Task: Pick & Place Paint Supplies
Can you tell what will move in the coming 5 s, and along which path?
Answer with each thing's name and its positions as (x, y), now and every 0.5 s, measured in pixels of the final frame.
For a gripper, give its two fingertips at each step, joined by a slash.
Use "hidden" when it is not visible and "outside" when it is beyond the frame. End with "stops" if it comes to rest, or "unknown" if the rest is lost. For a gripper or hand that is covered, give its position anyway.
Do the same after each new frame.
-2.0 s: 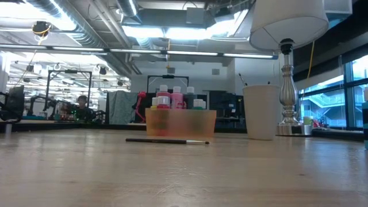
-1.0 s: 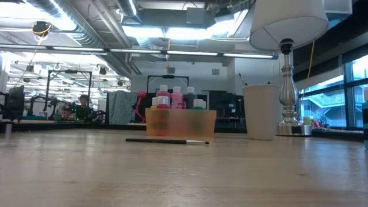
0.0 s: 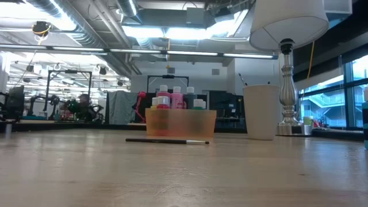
thin black paintbrush: hidden hidden hidden hidden (277, 34) (278, 53) (274, 64) (271, 76) (270, 86) (266, 98) hidden
robot's right gripper: outside outside outside (275, 4)/(275, 4) (285, 20)/(285, 20) (289, 38)/(289, 38) (281, 47)/(281, 47) (276, 58)/(276, 58) (276, 67)/(276, 67) (278, 70)/(276, 69) (277, 67)/(268, 62)

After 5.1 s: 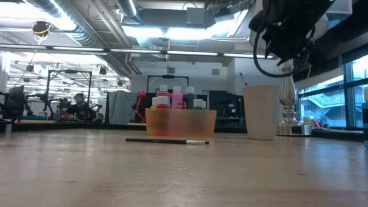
robot's right gripper: (276, 64)/(266, 58) (269, 21)/(262, 9) outside outside outside outside outside outside outside outside outside

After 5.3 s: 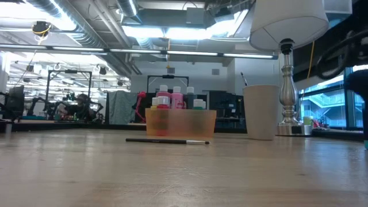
teal paint bottle: (366, 120) (366, 120) (365, 120) (365, 119) (350, 55) hidden hidden hidden hidden hidden hidden
robot's right gripper: outside (351, 136)/outside (362, 138)/outside (367, 137)/outside (354, 81)/(359, 78) outside outside outside outside outside outside

